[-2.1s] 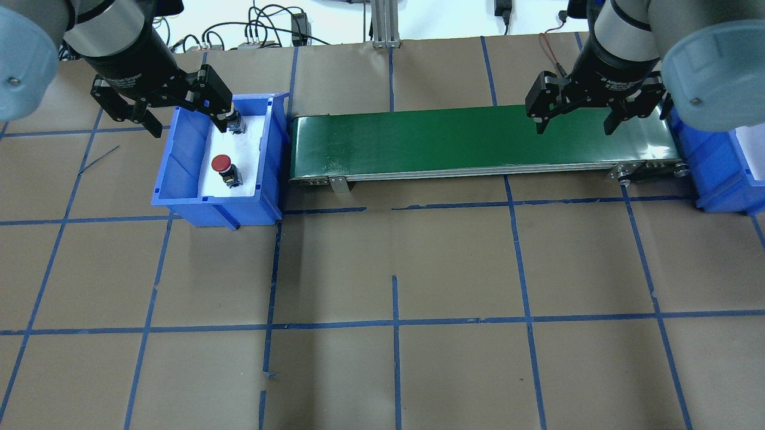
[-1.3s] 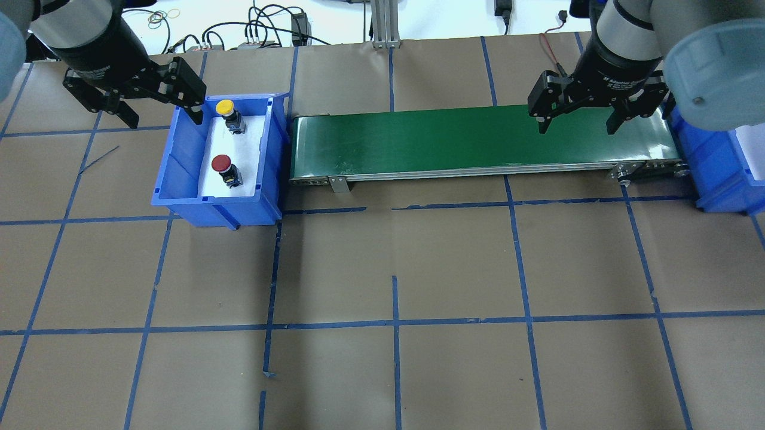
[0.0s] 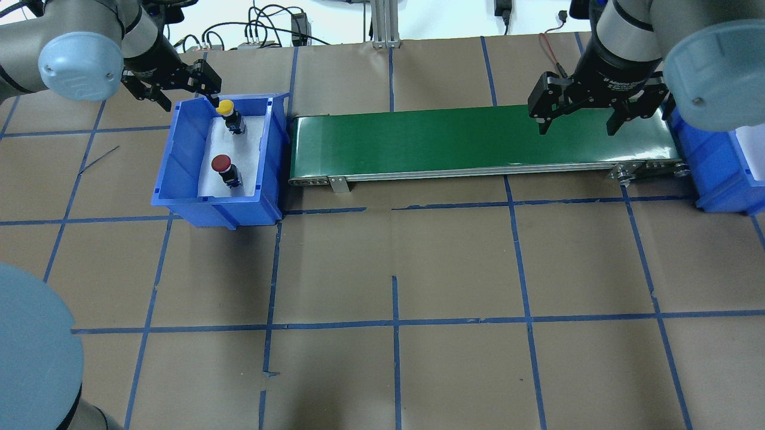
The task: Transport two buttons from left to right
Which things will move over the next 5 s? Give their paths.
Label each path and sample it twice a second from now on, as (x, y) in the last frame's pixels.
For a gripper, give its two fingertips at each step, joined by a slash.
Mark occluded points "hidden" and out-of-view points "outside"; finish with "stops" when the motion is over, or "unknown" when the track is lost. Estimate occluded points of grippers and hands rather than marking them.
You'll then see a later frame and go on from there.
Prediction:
red push button: (226, 171) (226, 171) (226, 171) (226, 171) (222, 170) (215, 156) (222, 137) (257, 119) (291, 103) (319, 122) (324, 127)
robot's left gripper: (172, 108)/(216, 104) (188, 146)/(231, 140) (200, 170)/(241, 164) (204, 178)/(244, 172) (212, 176)/(237, 173) (216, 170)/(231, 168) (198, 135)/(216, 133) (213, 108)/(232, 106) (288, 112)/(305, 108) (316, 129)/(331, 126) (318, 133)/(334, 130)

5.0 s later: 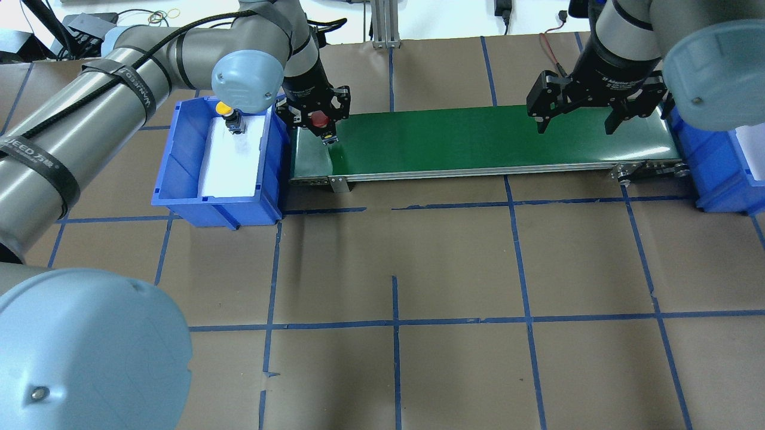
red push button: (323, 127) (339, 134) (347, 134) (354, 134) (361, 133) (368, 133) (374, 133) (381, 133) (388, 132) (395, 131) (402, 131)
robot's left gripper: (318, 133)/(334, 130) (307, 132)/(343, 124) (292, 116)/(337, 108) (229, 89)/(278, 85) (181, 83)/(230, 82) (178, 100)/(225, 101) (158, 94)/(210, 95) (146, 105)/(203, 104) (146, 107)/(203, 106) (145, 107)/(202, 107) (143, 101)/(199, 100)

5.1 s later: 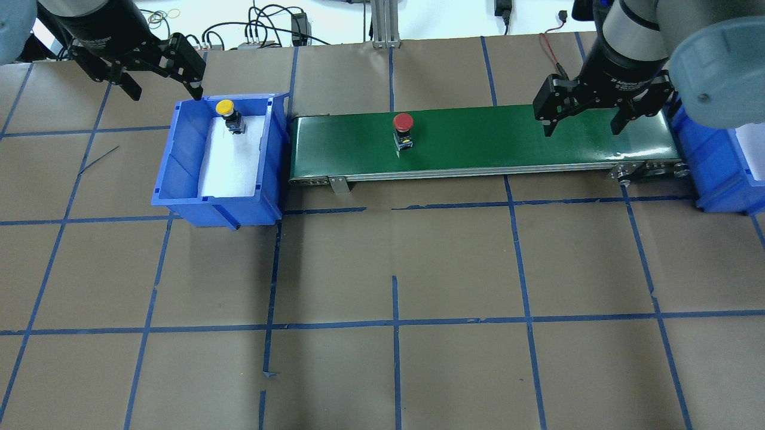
red push button: (403, 131) (410, 131) (418, 130) (425, 130) (433, 130) (439, 130) (446, 129) (454, 129) (460, 128) (467, 128) (474, 128)
yellow push button: (231, 116) (231, 116) (231, 116) (231, 116) (231, 116) (231, 116) (231, 116) (231, 116) (224, 102) (213, 87) (206, 76)
robot's left gripper: (142, 95)/(198, 95) (158, 70)/(206, 75) (183, 76)/(226, 80) (198, 83)/(238, 86) (203, 84)/(241, 85) (207, 96)/(246, 96) (209, 107)/(247, 106) (216, 111)/(244, 110) (217, 102)/(234, 101) (190, 79)/(208, 79) (203, 75)/(224, 73)
robot's right gripper: (549, 132)/(611, 130) (550, 131)/(612, 130) (552, 131)/(614, 130) (552, 131)/(614, 130) (559, 126)/(622, 125) (566, 122)/(628, 123) (551, 123)/(609, 127) (547, 123)/(602, 128) (569, 91)/(620, 95) (584, 101)/(627, 90) (596, 127)/(619, 100)

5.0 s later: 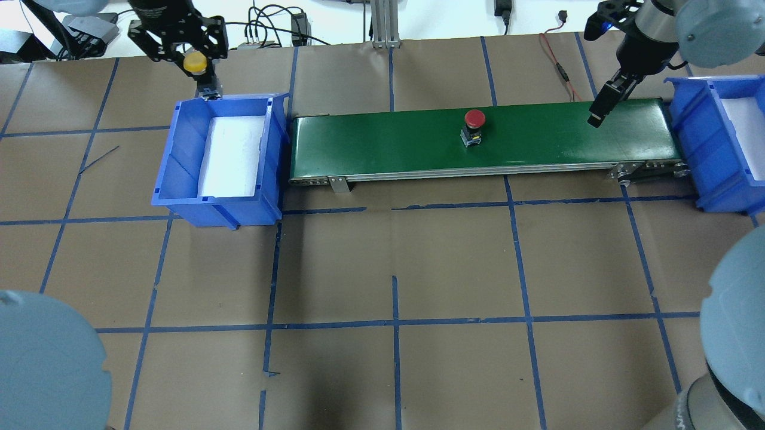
red push button: (473, 128) (481, 127) (488, 127) (495, 127) (503, 126) (510, 125) (516, 125) (523, 125) (529, 124) (537, 124) (544, 124)
yellow push button: (202, 74) (242, 92) (282, 110) (322, 128) (330, 131) (333, 131) (341, 131) (347, 131) (354, 131) (361, 131) (368, 131)
robot's left gripper: (195, 74)/(216, 73) (271, 85)/(290, 82) (304, 122)/(322, 118) (317, 130)/(334, 127) (319, 127)/(336, 123) (319, 125)/(338, 122) (306, 117)/(349, 109) (266, 86)/(314, 80) (204, 83)/(259, 79) (186, 87)/(244, 83) (186, 88)/(244, 83)
robot's right gripper: (595, 124)/(620, 99) (616, 138)/(610, 101) (622, 141)/(611, 102) (615, 142)/(606, 103) (608, 146)/(597, 108) (607, 143)/(596, 105) (610, 133)/(599, 96) (607, 141)/(596, 104) (607, 143)/(596, 107) (607, 141)/(596, 104) (610, 134)/(597, 97)

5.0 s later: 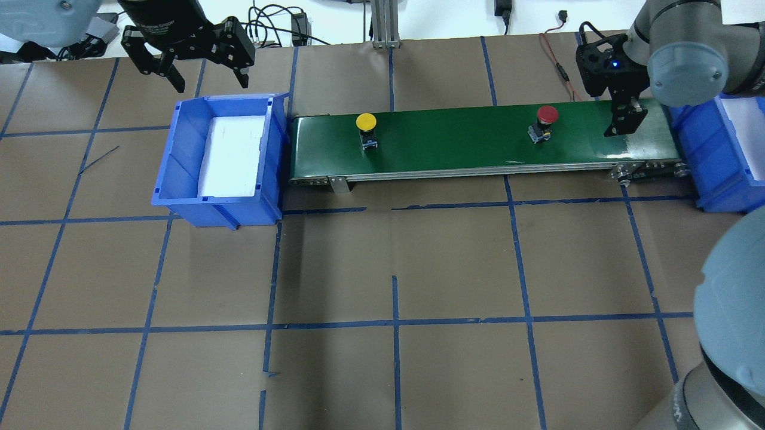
red push button: (544, 124) (550, 123) (557, 123) (564, 122) (571, 122) (577, 121) (581, 120) (594, 104) (683, 63) (745, 81) (761, 119)
yellow push button: (367, 131) (374, 131) (381, 131) (387, 131) (394, 130) (401, 130) (408, 129) (414, 129) (422, 129) (429, 129) (436, 128)
robot's right gripper: (609, 134)/(597, 97) (612, 135)/(598, 99) (603, 132)/(591, 95) (596, 135)/(585, 98) (591, 136)/(580, 101) (591, 137)/(580, 103) (586, 130)/(581, 115) (597, 115)/(593, 100) (688, 71)/(685, 55) outside outside

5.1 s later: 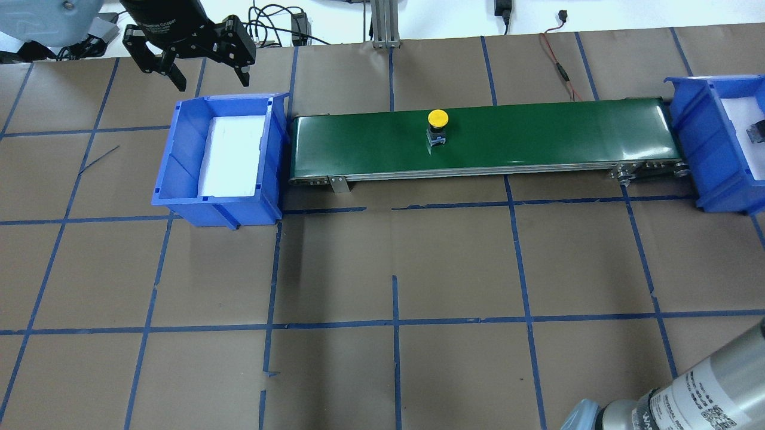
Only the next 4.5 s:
red push button: (764, 127) (764, 142) (764, 157) stops
yellow push button: (438, 128) (444, 128) (451, 127) (458, 127) (464, 127) (469, 126) (476, 125) (483, 125) (490, 125) (497, 124)
robot's right gripper: outside outside outside outside outside (753, 106)/(735, 64) (652, 127)/(635, 87) (622, 146)/(609, 108) (613, 148)/(604, 110) (611, 147)/(602, 108)

